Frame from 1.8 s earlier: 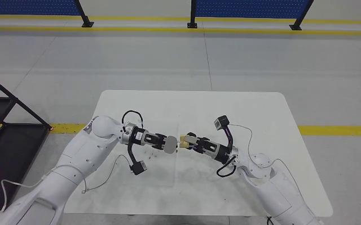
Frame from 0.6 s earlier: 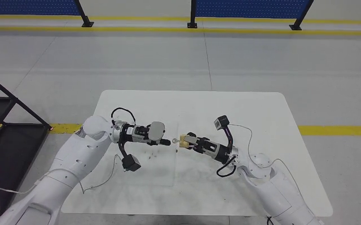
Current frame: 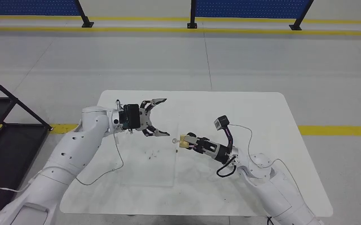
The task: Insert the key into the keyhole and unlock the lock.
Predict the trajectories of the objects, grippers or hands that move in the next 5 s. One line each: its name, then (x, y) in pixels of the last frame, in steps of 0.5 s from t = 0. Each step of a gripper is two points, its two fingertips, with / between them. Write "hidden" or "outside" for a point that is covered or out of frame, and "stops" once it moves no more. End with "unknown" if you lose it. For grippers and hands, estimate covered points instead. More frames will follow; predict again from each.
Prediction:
robot's left gripper: (166, 97)/(169, 138) (164, 100)/(167, 139) (160, 103)/(167, 130) (159, 125)/(165, 134) (160, 132)/(164, 137) (170, 141)/(162, 140) (175, 140)/(172, 140) (175, 141)/(173, 141) (176, 141)/(174, 141) stops

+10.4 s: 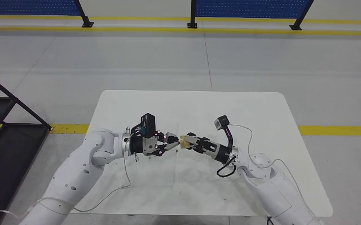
robot's left gripper: (179, 143)/(179, 143) (179, 143)/(179, 143) (180, 142)/(180, 143) (178, 140)/(179, 143) (169, 123)/(171, 153) (170, 135)/(164, 142) (173, 143)/(167, 146) (178, 145)/(175, 146) (178, 143)/(177, 144) stops

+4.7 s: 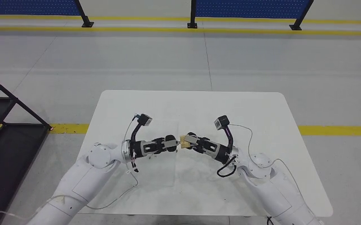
robot's left gripper: (178, 142)/(178, 142) (178, 143)/(178, 143) (178, 144)/(178, 144) (179, 144)/(179, 144) (179, 145)/(179, 145) (179, 144)/(179, 144) (180, 144)/(180, 145) (180, 145)/(180, 145) (181, 145)/(181, 147) (152, 126)/(161, 162) (145, 126)/(154, 163)

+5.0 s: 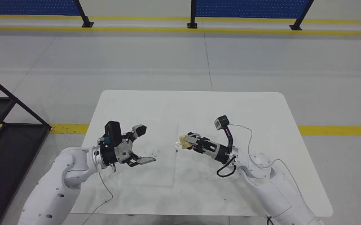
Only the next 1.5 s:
brass padlock: (187, 141) (187, 144) (187, 149) (187, 148)
small silver key: (178, 145) (180, 148) (181, 152) (182, 151)
robot's right gripper: (184, 138)/(184, 138) (185, 141)/(185, 141) (184, 148)/(184, 148) (184, 143)/(195, 145)

